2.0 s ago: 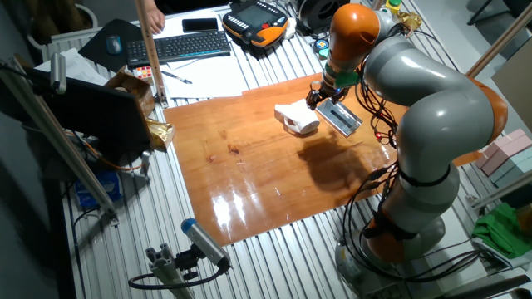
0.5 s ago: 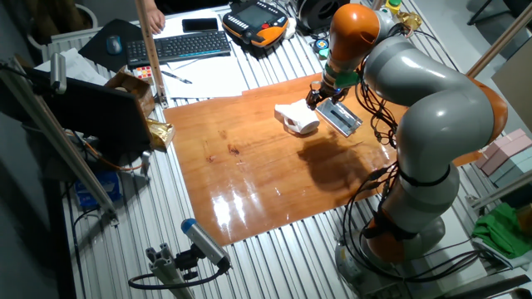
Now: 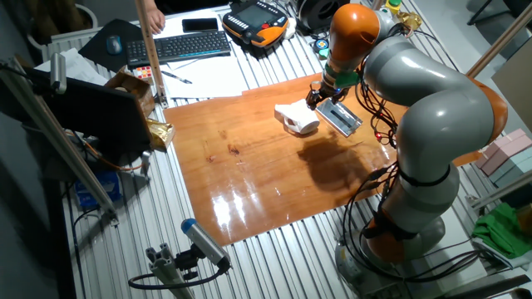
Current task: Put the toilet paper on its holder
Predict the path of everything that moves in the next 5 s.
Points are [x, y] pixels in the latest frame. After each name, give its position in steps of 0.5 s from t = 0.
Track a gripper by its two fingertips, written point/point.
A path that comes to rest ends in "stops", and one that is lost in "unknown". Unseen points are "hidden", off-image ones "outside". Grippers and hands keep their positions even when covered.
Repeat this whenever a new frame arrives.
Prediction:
black robot gripper: [313, 110]/[308, 102] [313, 110]/[308, 102] [315, 110]/[310, 103] [321, 110]/[314, 103] [322, 110]/[316, 102] [322, 110]/[316, 102] [322, 110]/[315, 102] [322, 110]/[315, 102] [322, 110]/[315, 102] [310, 109]/[304, 101] [300, 113]/[295, 106]

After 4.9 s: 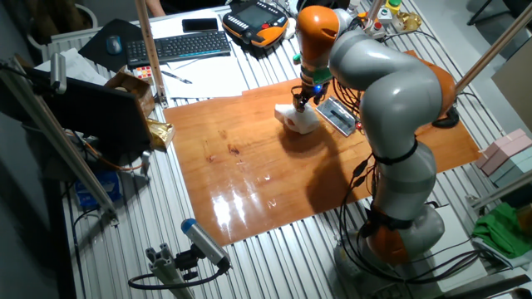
white toilet paper roll: [297, 117] [297, 117] [297, 117] [297, 117] [298, 118] [298, 117] [298, 114] [299, 108] [300, 104] stops
black robot gripper: [301, 112]/[296, 105] [297, 117]/[293, 110] [295, 120]/[291, 112] [297, 117]/[292, 109] [296, 119]/[292, 112] [296, 120]/[293, 115] [298, 116]/[296, 113] [301, 109]/[298, 106] [302, 105]/[299, 102] stops

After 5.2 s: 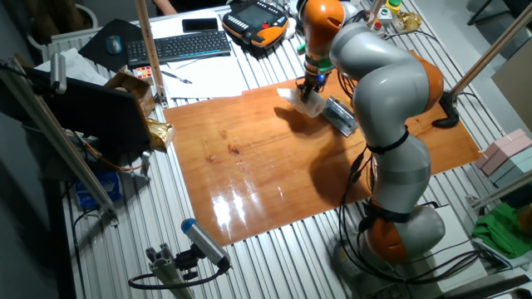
white toilet paper roll: [303, 101] [306, 98] [309, 94] [314, 91] [318, 93] [321, 96] [326, 100] [333, 104] [337, 108] [341, 111] [343, 113]
metal toilet paper holder: [339, 117] [339, 117] [339, 117] [339, 117] [339, 117] [340, 117] [341, 118] [343, 119] [347, 122] [351, 125] [352, 125]
black robot gripper: [304, 102]/[302, 99] [308, 98]/[305, 94] [311, 93]/[309, 90] [317, 90]/[314, 87] [321, 93]/[318, 89] [323, 96]/[321, 92] [328, 100]/[326, 96] [334, 104]/[332, 101] [340, 108]/[337, 105] [344, 112]/[342, 109] [346, 114]/[343, 110]

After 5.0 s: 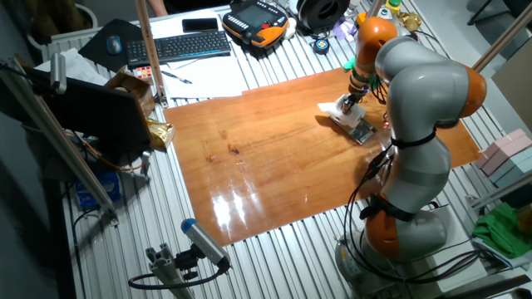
white toilet paper roll: [343, 113] [344, 112] [346, 110] [349, 111] [353, 113] stops
black robot gripper: [346, 114]/[343, 110] [347, 113]/[344, 110] [349, 111]/[346, 108] [352, 112]/[350, 108] [355, 114]/[353, 111] stops

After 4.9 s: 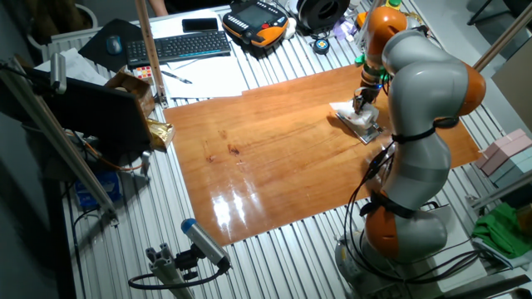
black robot gripper: [358, 114]/[356, 110] [357, 114]/[353, 108] [357, 115]/[352, 106] [356, 112]/[351, 105] [352, 109]/[347, 101] [354, 109]/[350, 102] [356, 110]/[352, 103] [359, 111]/[354, 103] [360, 112]/[355, 104] [357, 111]/[352, 102] [349, 103]/[346, 95]

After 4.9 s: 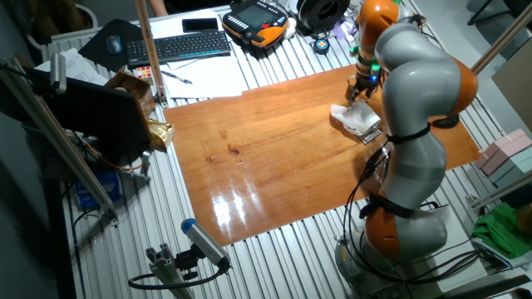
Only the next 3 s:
black robot gripper: [351, 105]/[347, 96] [344, 99]/[340, 90] [341, 98]/[336, 90] [336, 102]/[330, 94] [326, 110]/[320, 101] [317, 115]/[311, 106] [310, 117]/[304, 109]

